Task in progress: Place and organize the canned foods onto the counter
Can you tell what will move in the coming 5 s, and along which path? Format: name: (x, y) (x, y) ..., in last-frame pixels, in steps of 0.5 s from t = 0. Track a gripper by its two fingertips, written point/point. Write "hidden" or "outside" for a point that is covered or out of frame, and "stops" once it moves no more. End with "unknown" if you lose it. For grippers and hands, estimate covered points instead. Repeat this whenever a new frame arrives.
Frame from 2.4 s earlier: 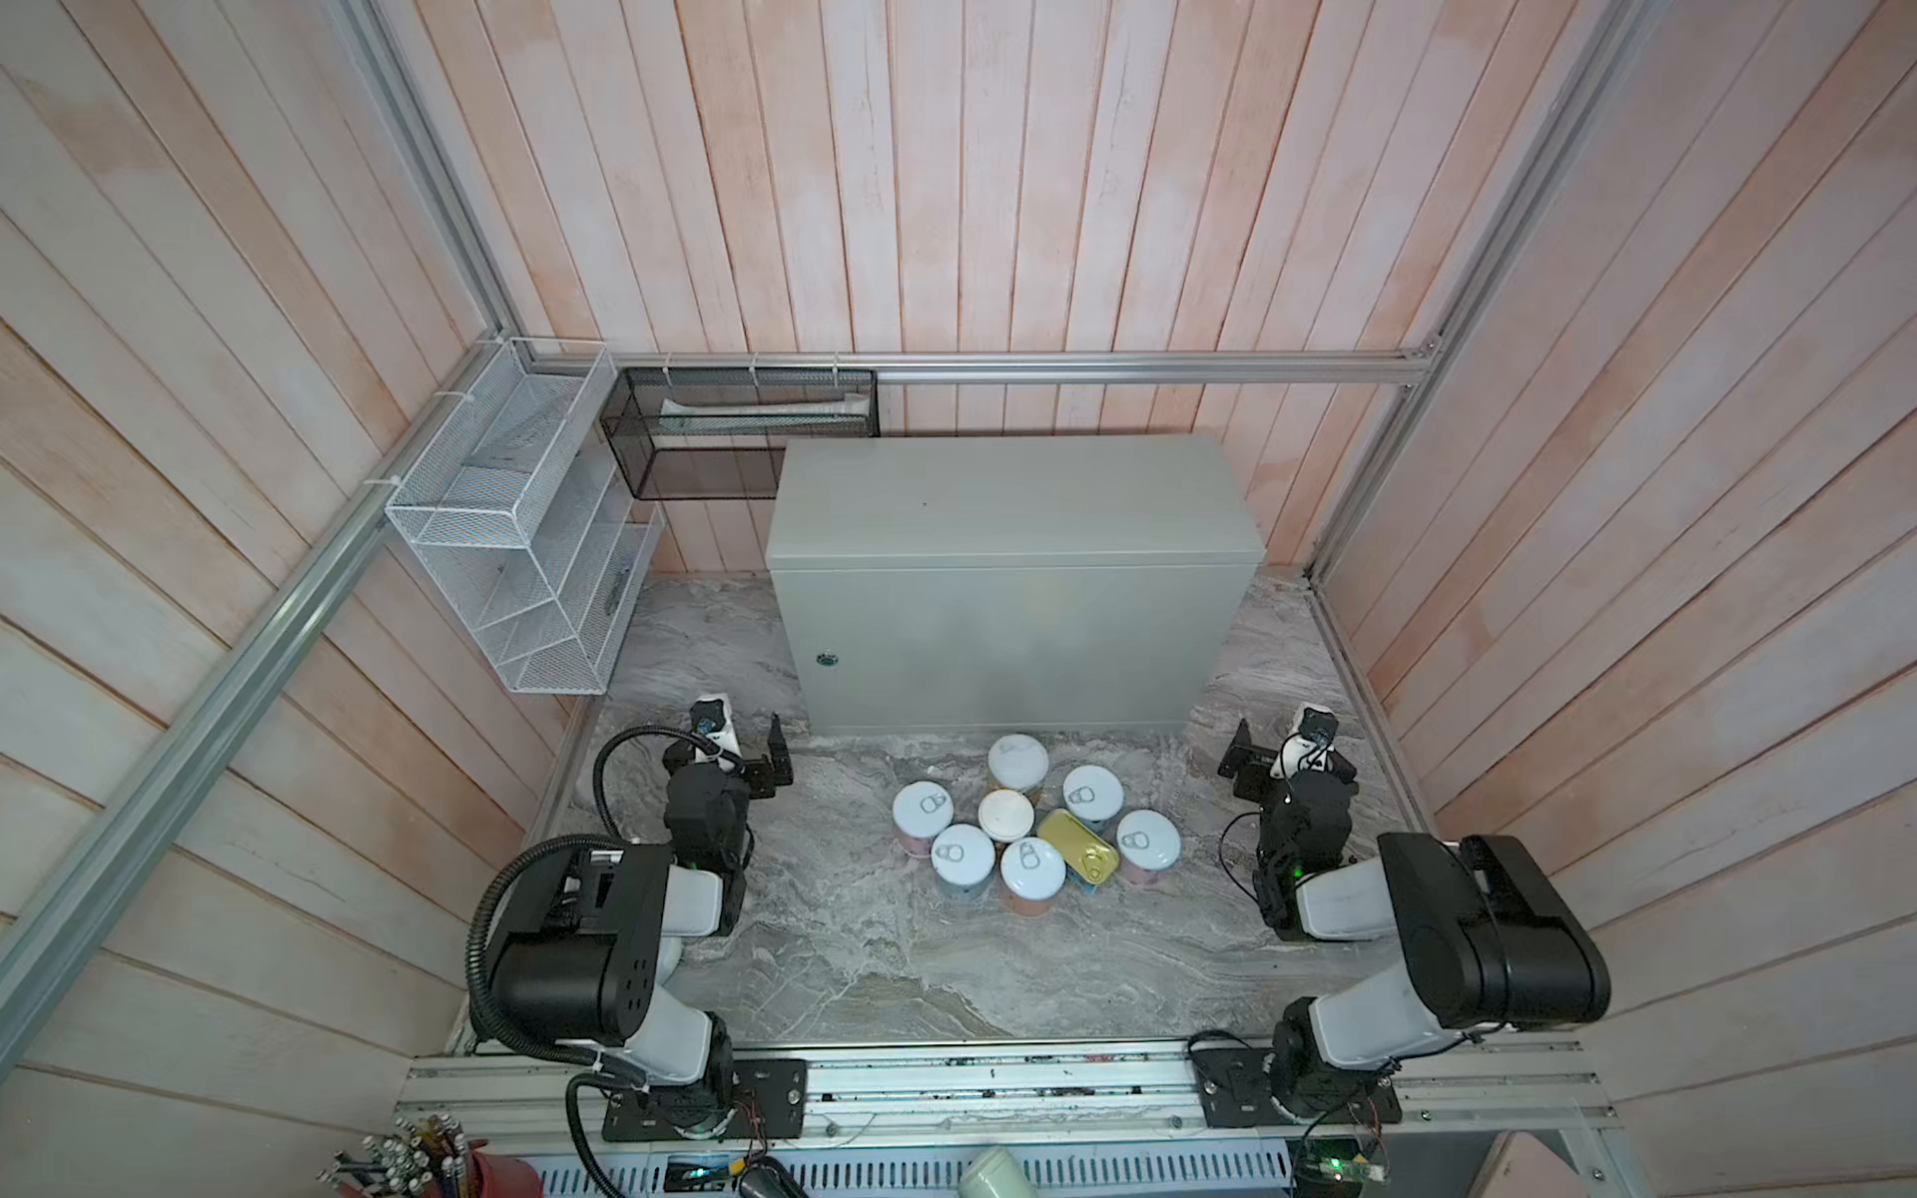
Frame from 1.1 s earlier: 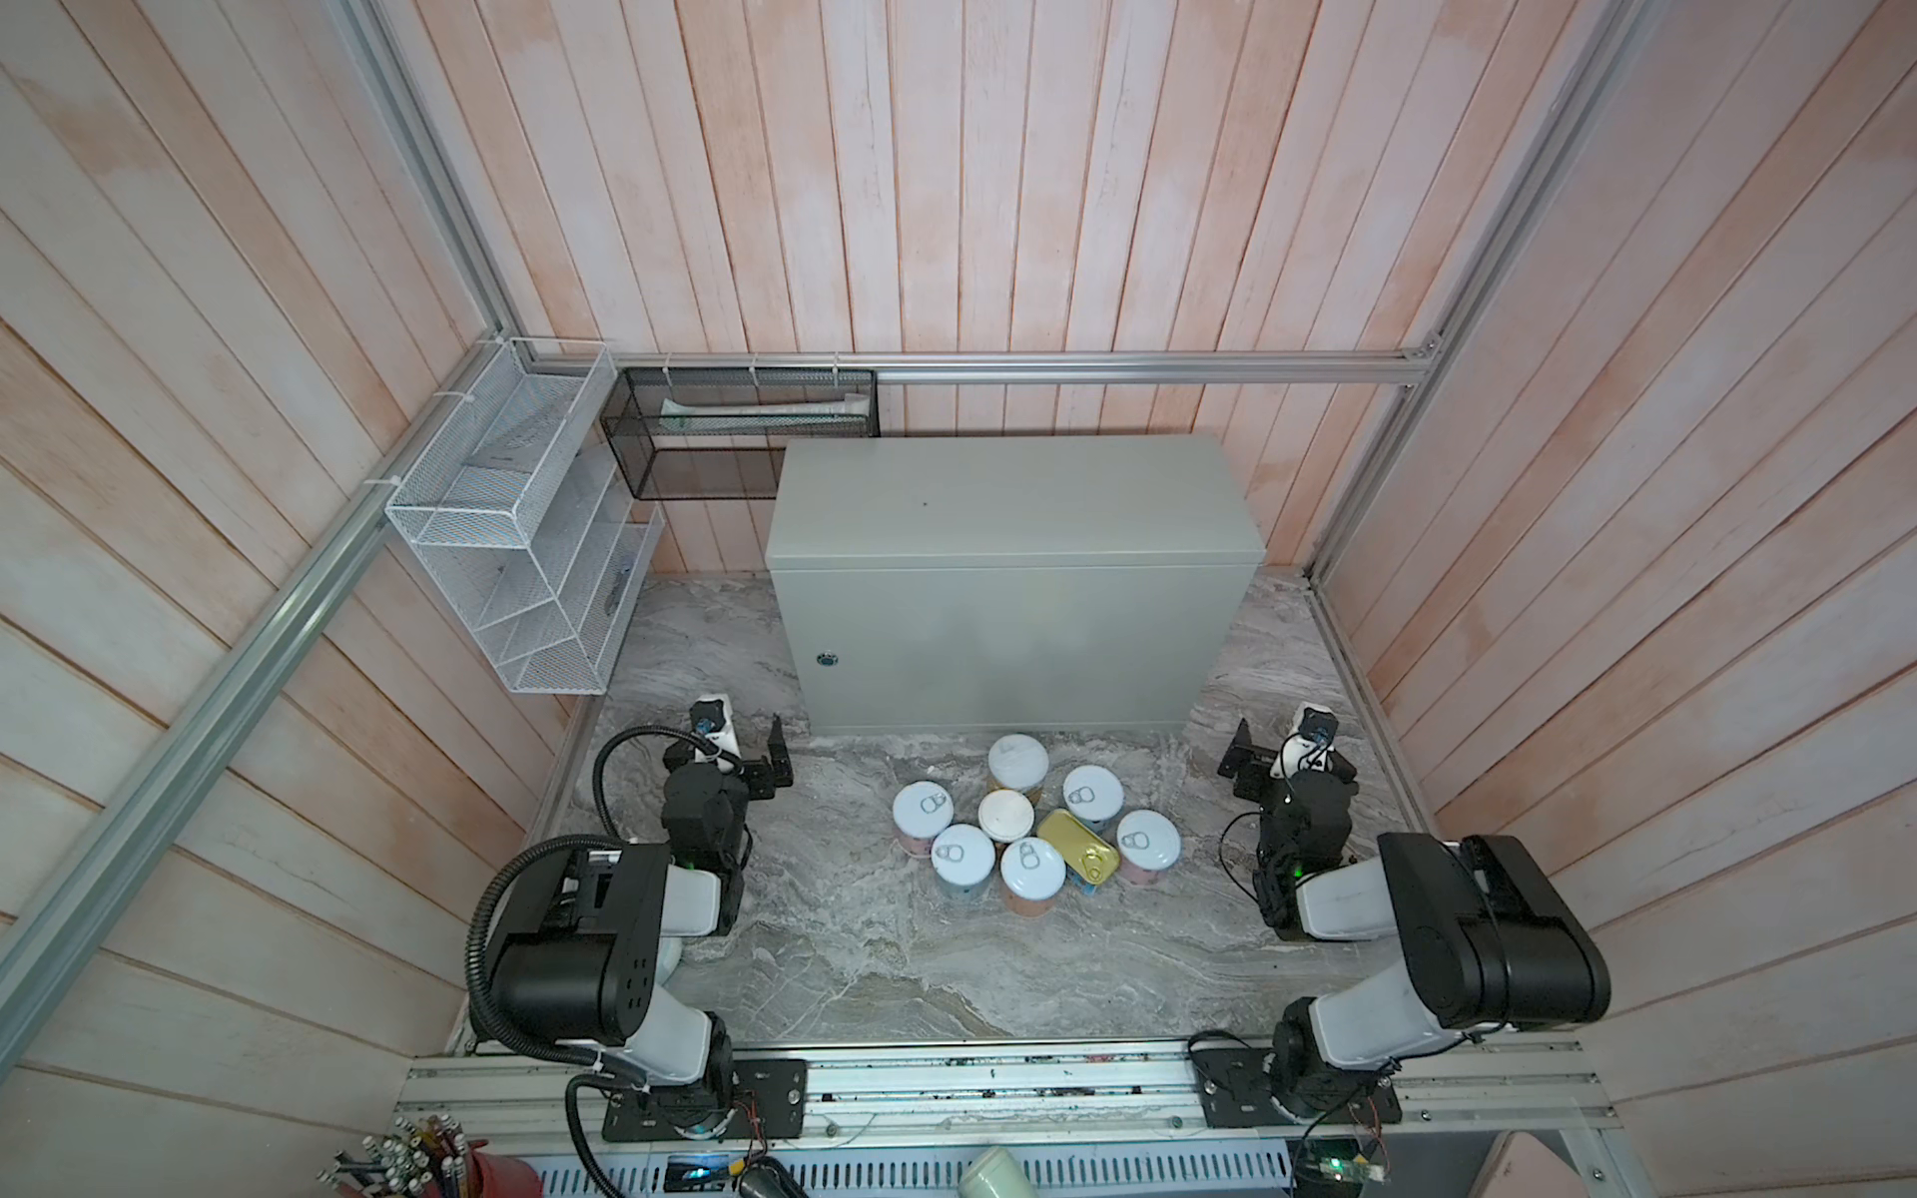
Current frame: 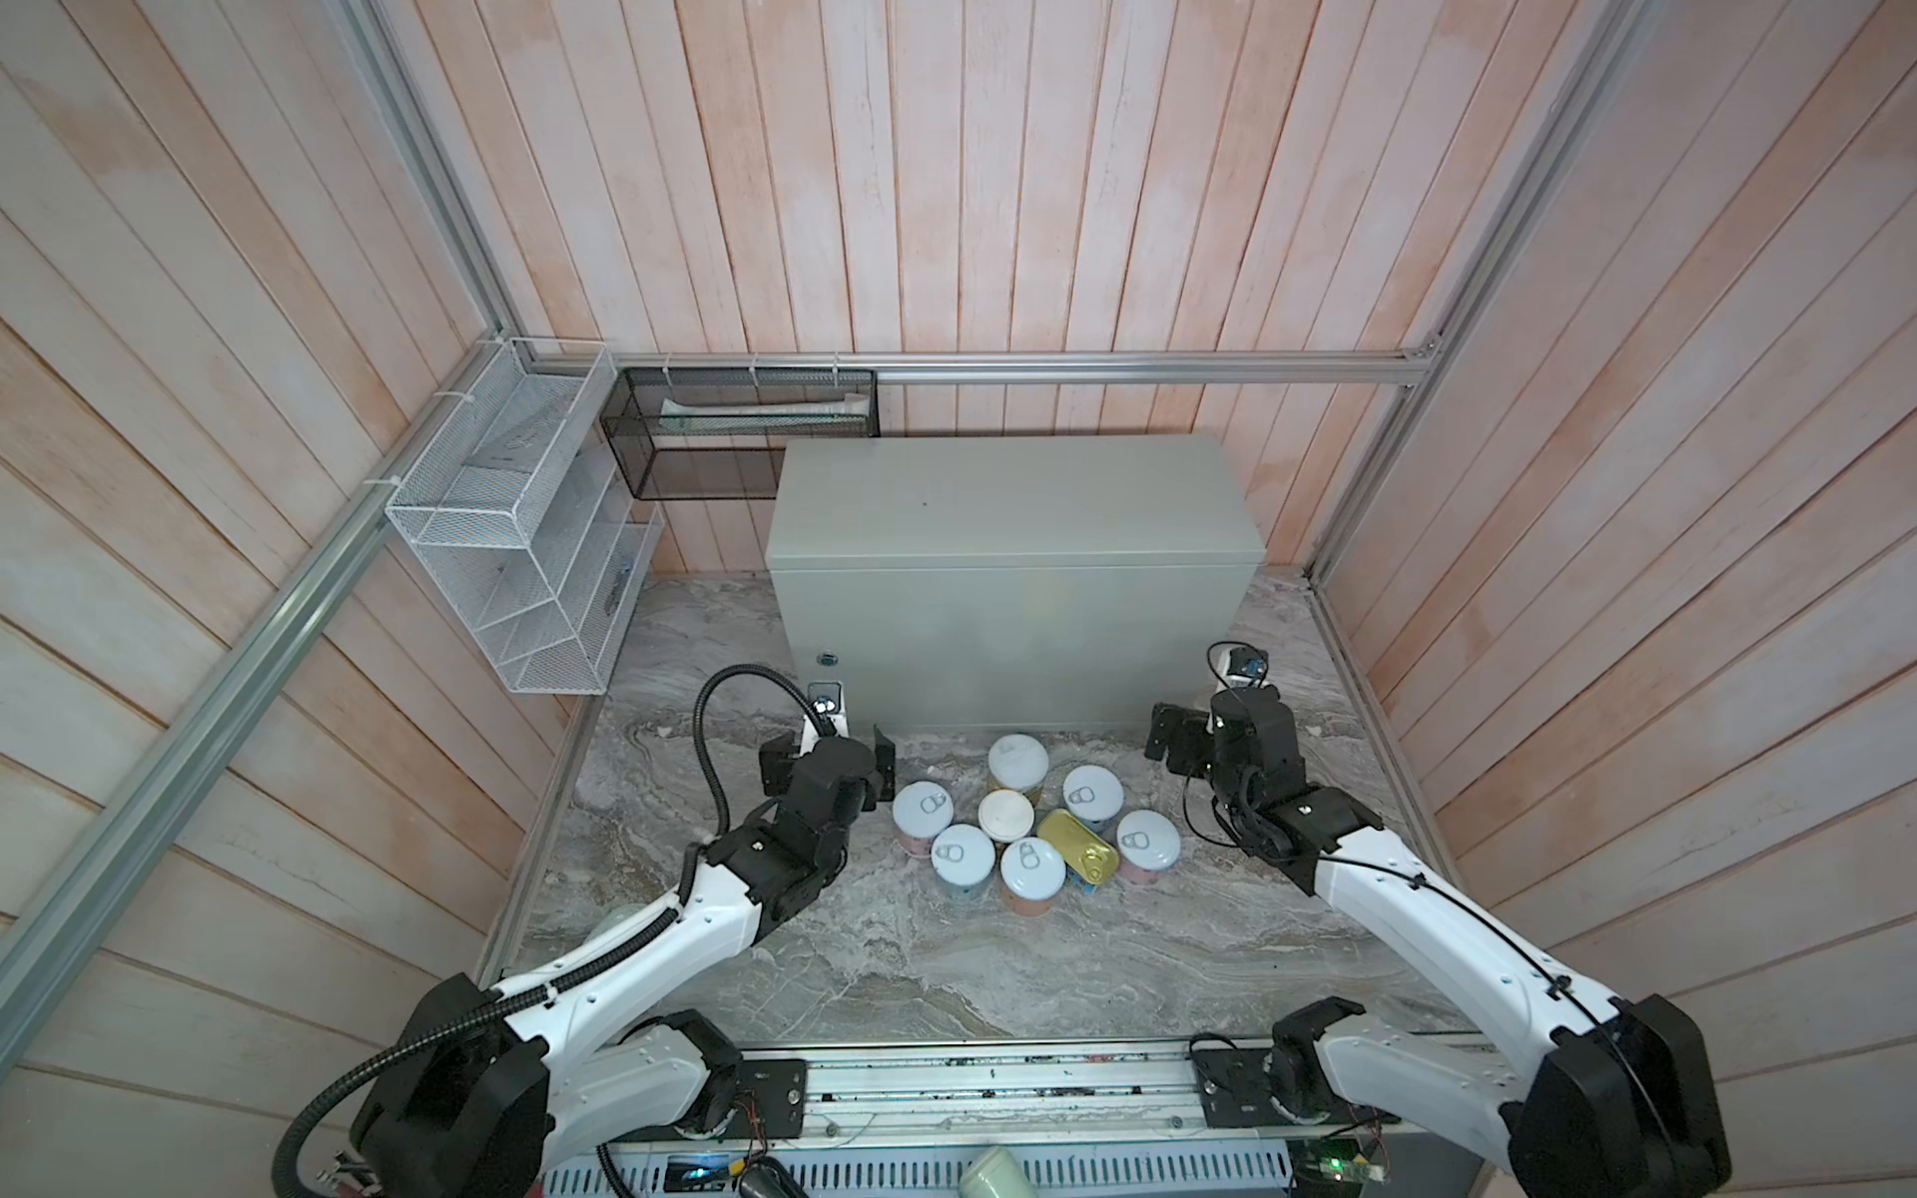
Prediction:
pink can: (1144, 848) (1144, 848) (1144, 848) (1144, 848) (1144, 848) (1150, 845) (1143, 835) (1137, 826) (1120, 822) (1097, 817) (1079, 812)
robot's left gripper: (794, 735)/(875, 735) (829, 745)/(911, 751) (836, 746)/(918, 753) (843, 751)/(923, 760) (848, 755)/(927, 764) (856, 761)/(934, 772) (907, 766)/(977, 798) (956, 780)/(1018, 831) (969, 780)/(1029, 832) (1012, 789)/(1061, 853) (1036, 790)/(1078, 862)
robot's right gripper: (1156, 711)/(1233, 724) (1135, 806)/(1214, 820) (1119, 827)/(1195, 843) (1117, 828)/(1190, 845) (1119, 834)/(1184, 850) (1130, 837)/(1187, 852) (1126, 825)/(1183, 840) (1115, 798)/(1172, 811) (1102, 797)/(1158, 808) (1080, 794)/(1132, 805) (1063, 793)/(1111, 801)

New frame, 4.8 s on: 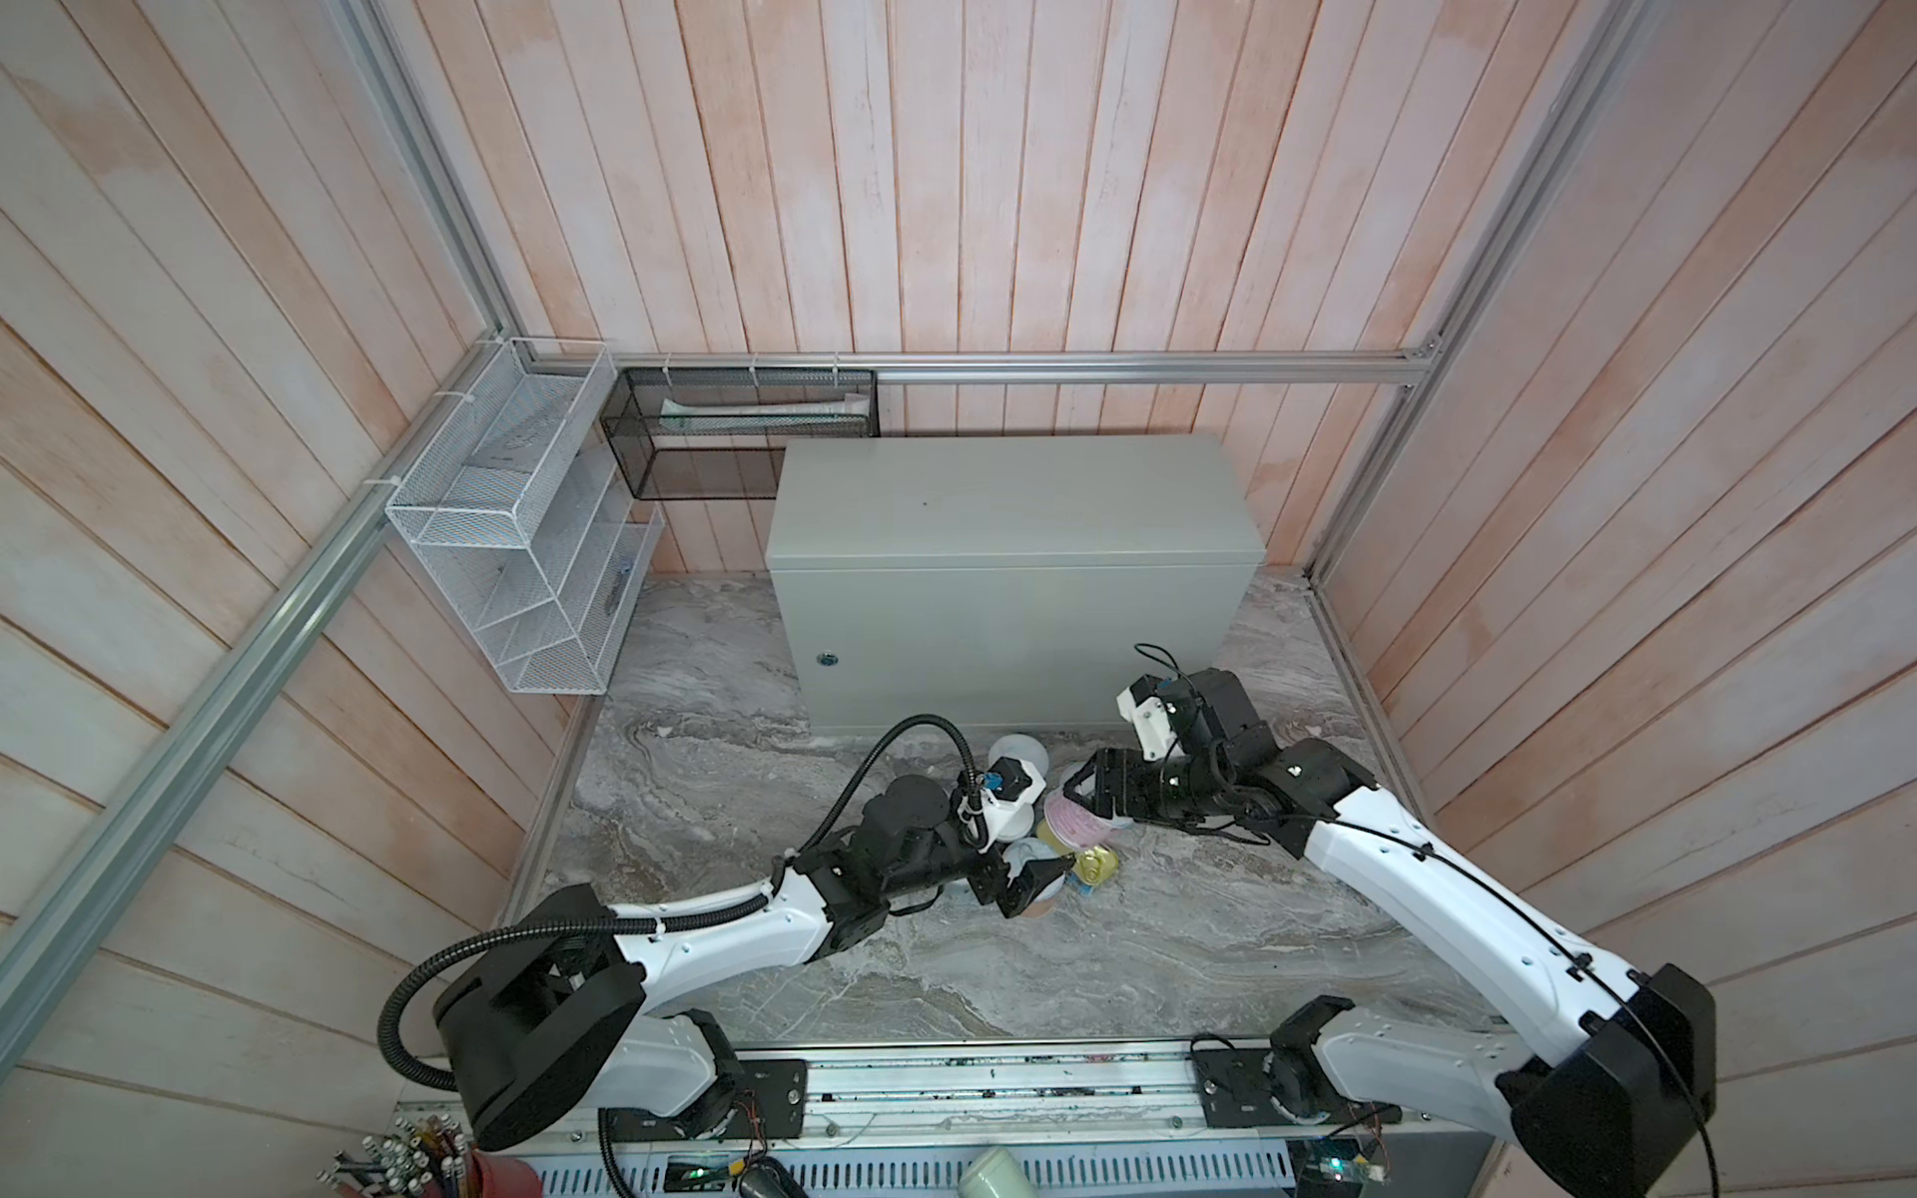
pink can: (1081, 812) (1075, 812) (1072, 812) (1075, 809) (1071, 800) (1066, 788) (1062, 722) (1021, 589) (908, 491) (849, 458) (849, 450)
robot's left gripper: (1028, 793)/(1072, 862) (1054, 779)/(1095, 852) (1063, 781)/(1099, 848) (1073, 789)/(1101, 843) (1075, 781)/(1107, 831) (1060, 773)/(1096, 819) (1035, 722)/(1080, 767) (1017, 566)/(1078, 609) (845, 478)/(909, 496) (809, 455)/(869, 464) (819, 439)/(875, 448)
robot's right gripper: (1067, 790)/(1115, 799) (1061, 794)/(1107, 802) (1058, 790)/(1102, 798) (1061, 793)/(1106, 803) (1064, 784)/(1111, 794) (1071, 777)/(1126, 784) (1112, 740)/(1167, 748) (1131, 754)/(1186, 764) (1133, 766)/(1188, 777) (1131, 775)/(1185, 787) (1125, 781)/(1180, 795)

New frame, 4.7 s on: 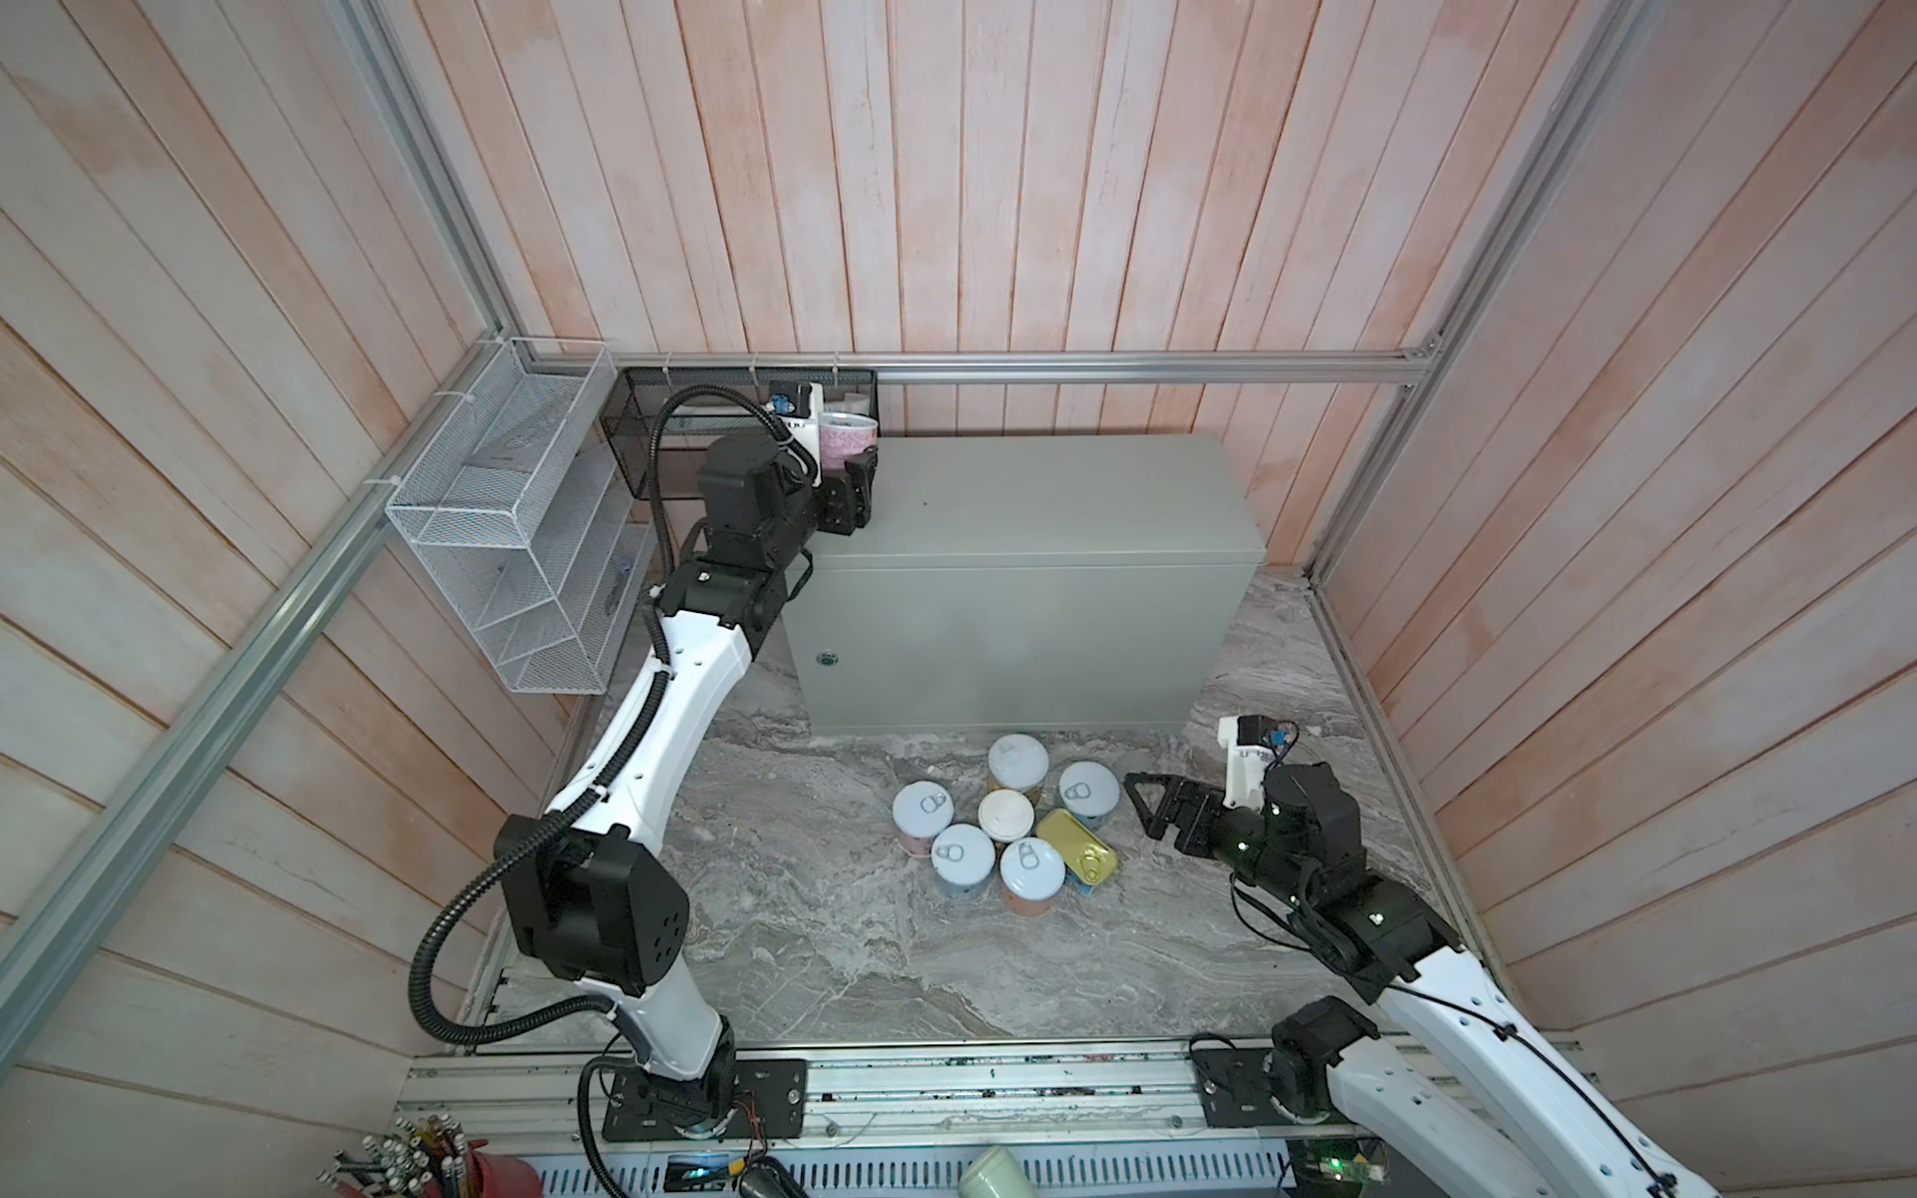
light blue can: (1087, 797) (1087, 797) (1087, 797) (1087, 797) (1087, 797) (1087, 797) (1087, 794) (1083, 772) (1079, 757) stops
robot's left gripper: (813, 447)/(872, 456) (820, 443)/(876, 451) (801, 434)/(878, 442) (779, 434)/(864, 439) (783, 528)/(876, 533) (817, 658)/(902, 673) (851, 692)/(928, 711) (857, 694)/(933, 712) stops
robot's right gripper: (1128, 779)/(1182, 793) (1125, 781)/(1179, 796) (1127, 789)/(1177, 807) (1124, 801)/(1176, 819) (1111, 827)/(1166, 841) (1081, 821)/(1134, 829) (1065, 805)/(1122, 813) (1060, 792)/(1113, 799) (1064, 790)/(1118, 797) (1060, 754)/(1113, 762) (1053, 756)/(1107, 763)

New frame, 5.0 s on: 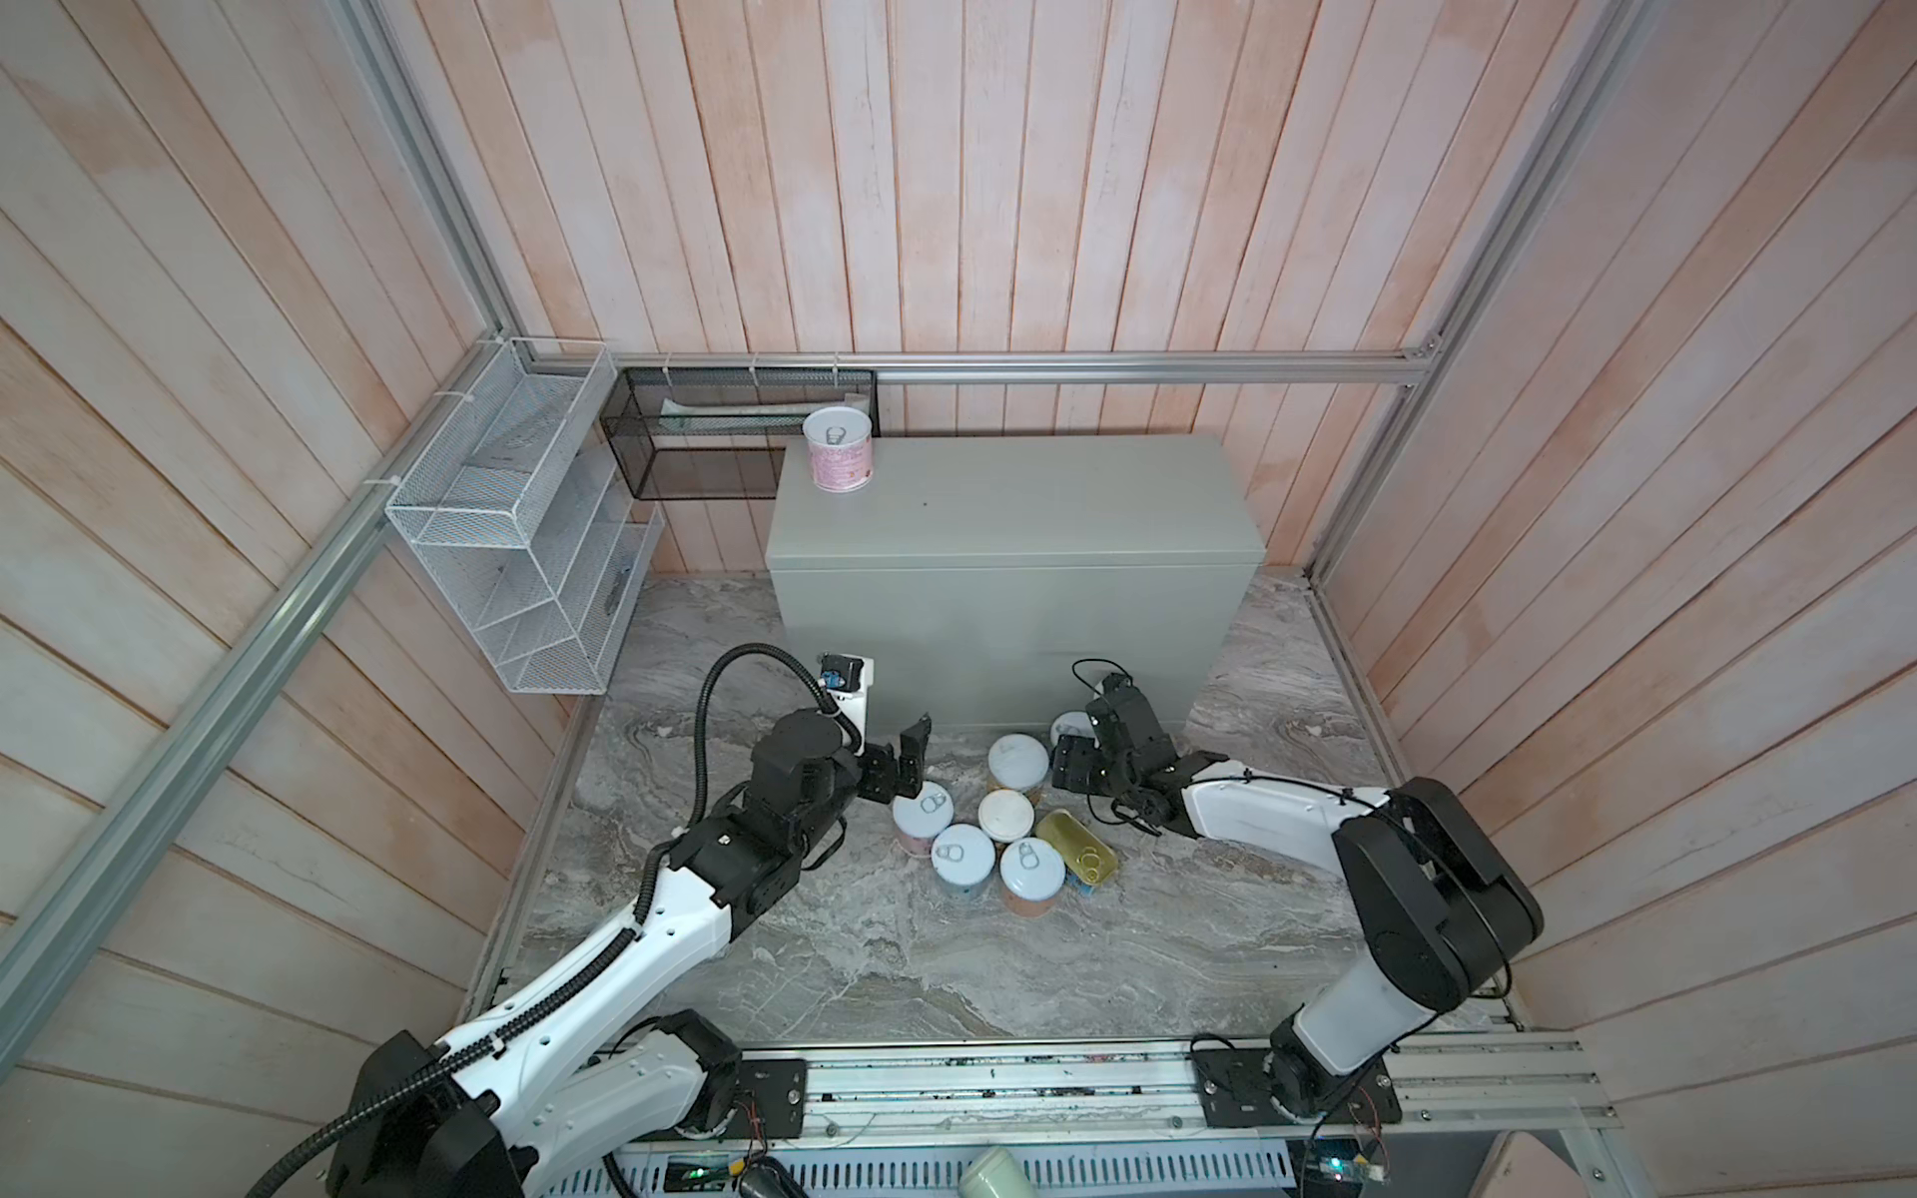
light blue can: (1078, 749) (1078, 743) (1084, 743) (1102, 758) (1131, 782) (1152, 782) (1122, 773) (1095, 767) (1083, 770) stops
robot's left gripper: (852, 708)/(928, 725) (851, 715)/(926, 732) (853, 719)/(928, 736) (853, 720)/(928, 736) (863, 722)/(937, 738) (906, 735)/(977, 760) (980, 768)/(1037, 821) (1019, 779)/(1065, 838) (1042, 761)/(1085, 822) (1051, 758)/(1093, 821) (1058, 763)/(1094, 820)
robot's right gripper: (1053, 756)/(1107, 763) (1051, 741)/(1107, 748) (1058, 742)/(1107, 747) (1076, 760)/(1125, 765) (1109, 791)/(1160, 800) (1123, 783)/(1174, 795) (1096, 775)/(1143, 782) (1072, 768)/(1114, 769) (1067, 776)/(1106, 775) (1058, 784)/(1093, 783) (1054, 785)/(1088, 786)

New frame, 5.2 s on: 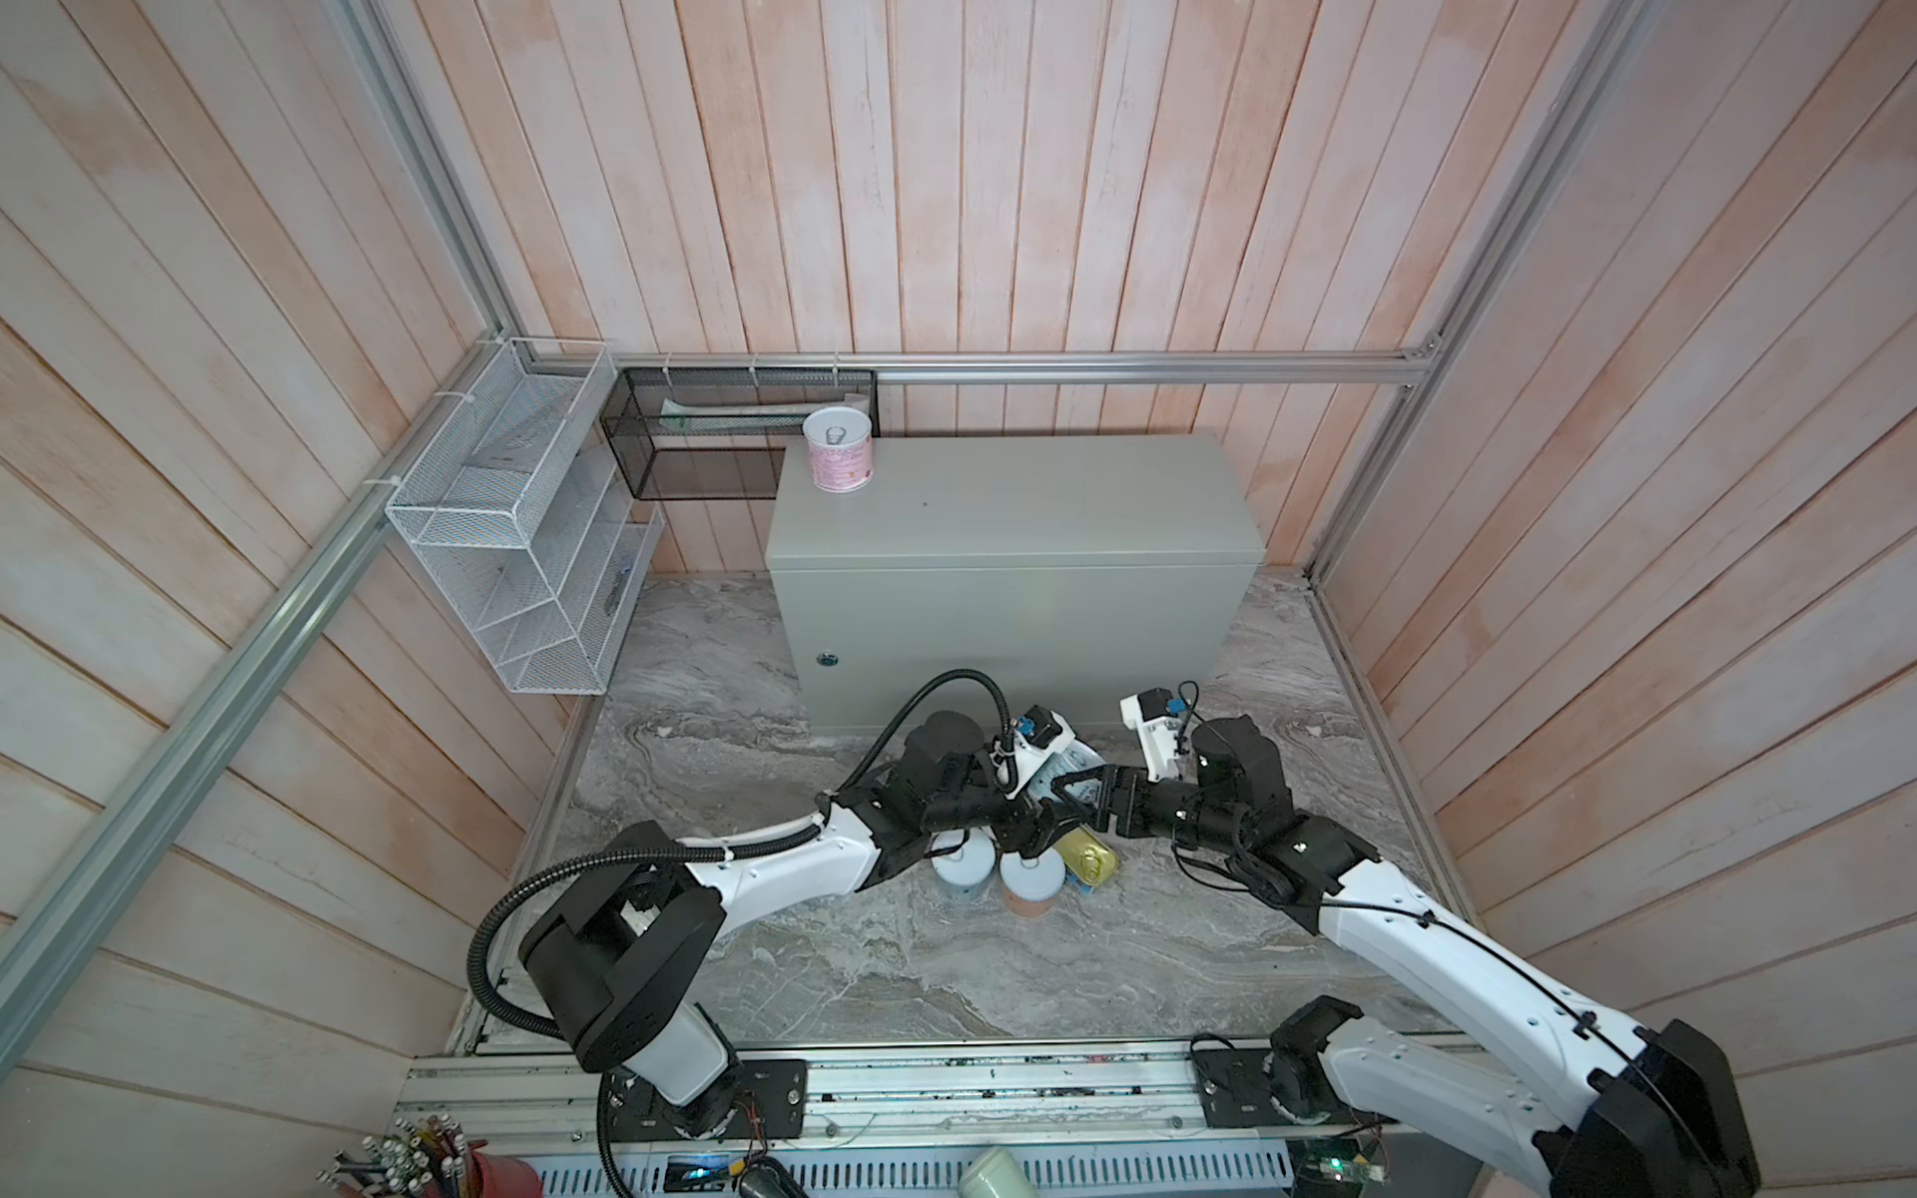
light blue can: (1069, 776) (1066, 773) (1048, 759) (1030, 746) (973, 719) (955, 677) (943, 603) (892, 530) (835, 493) stops
robot's left gripper: (1058, 766)/(1090, 816) (1057, 765)/(1090, 809) (1045, 755)/(1084, 794) (1011, 733)/(1056, 769) (949, 713)/(1004, 739) (931, 673)/(988, 697) (927, 608)/(987, 631) (851, 519)/(917, 533) (803, 498)/(867, 504) stops

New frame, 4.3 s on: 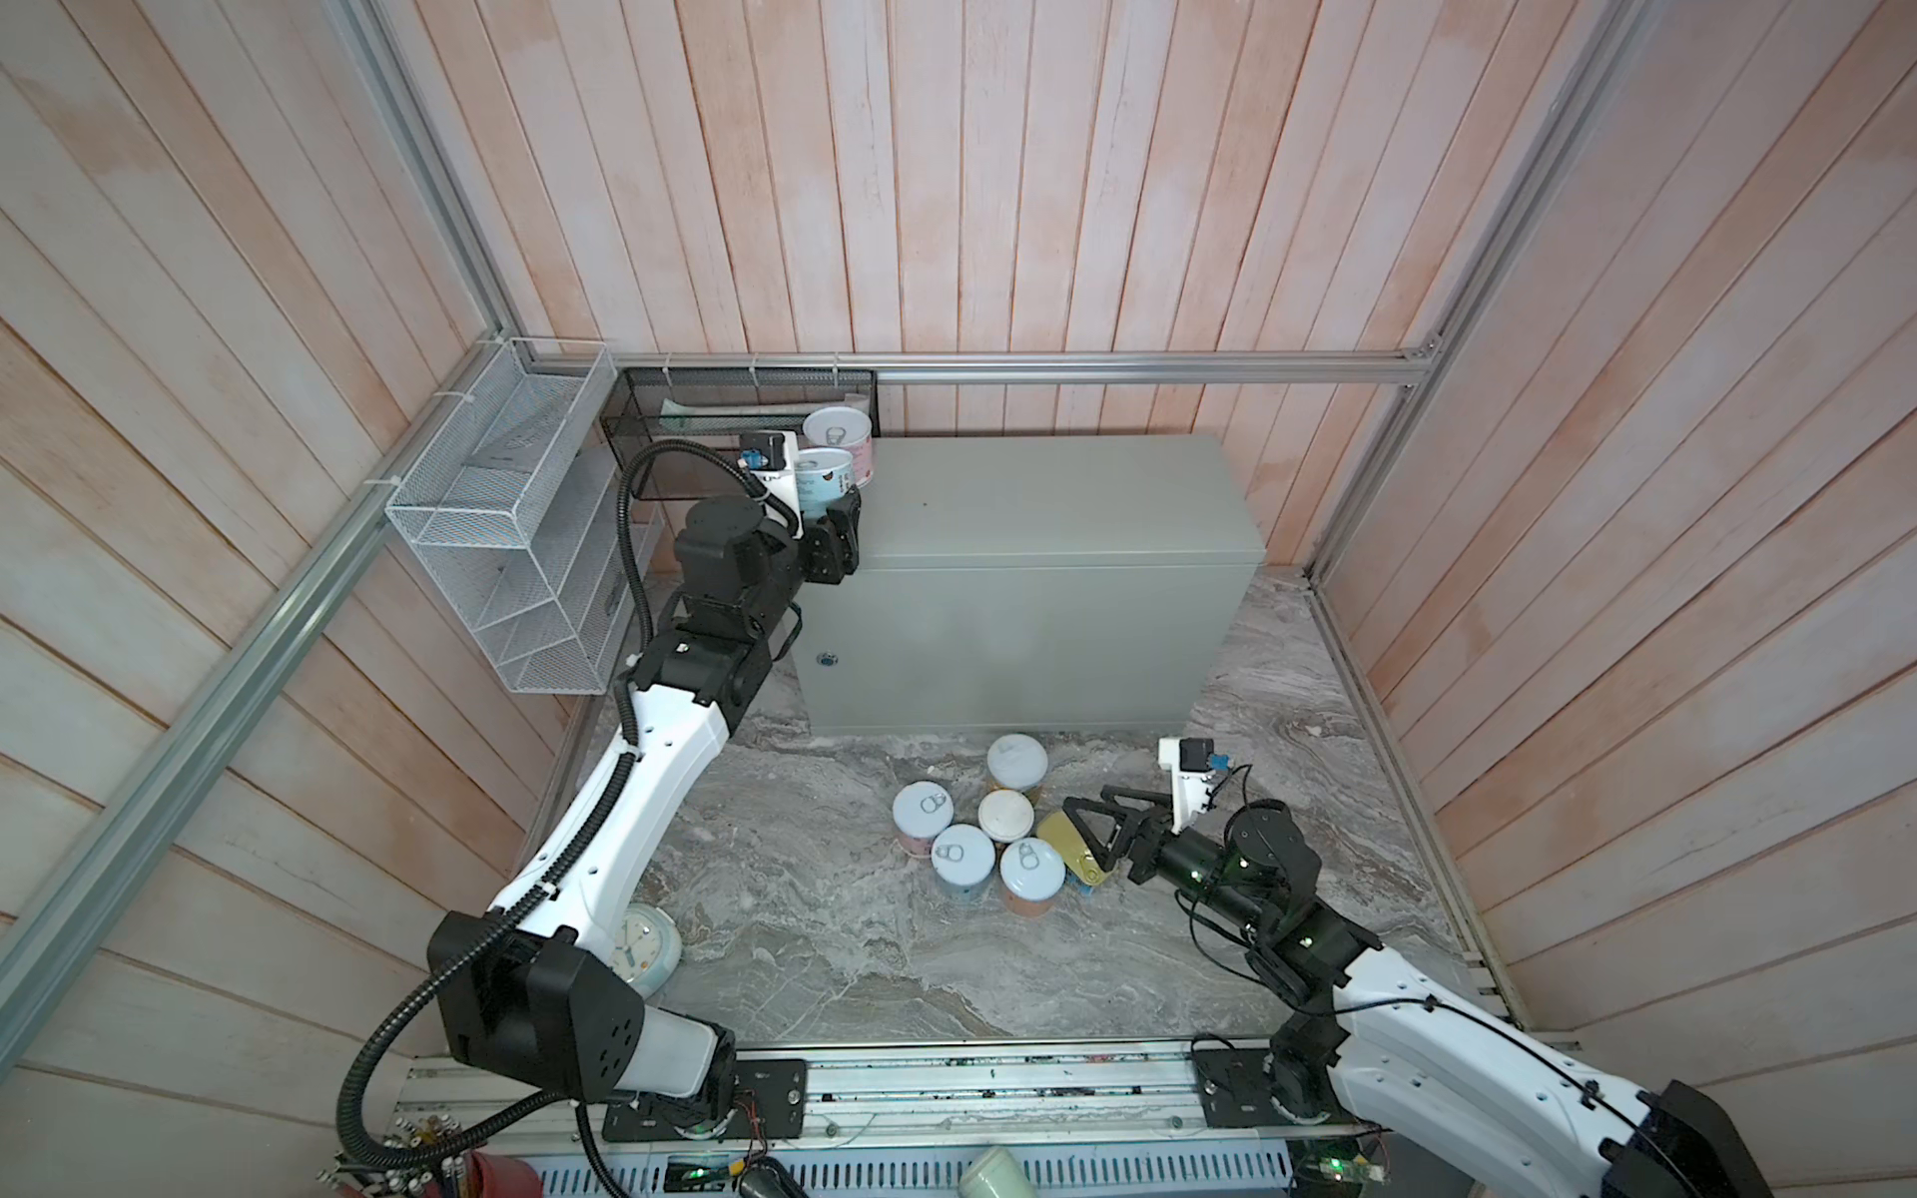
robot's left gripper: (794, 492)/(856, 497) (811, 498)/(870, 505) (806, 488)/(885, 500) (796, 497)/(877, 506) (803, 568)/(889, 578) (825, 677)/(907, 698) (888, 744)/(961, 775) (924, 743)/(993, 782) stops
robot's right gripper: (1067, 803)/(1102, 792) (1068, 803)/(1105, 796) (1073, 799)/(1109, 795) (1076, 799)/(1113, 798) (1085, 797)/(1129, 803) (1075, 825)/(1129, 837) (1087, 838)/(1139, 843) (1083, 876)/(1135, 873) (1077, 891)/(1133, 883) (1064, 872)/(1119, 863) (1058, 865)/(1103, 856)

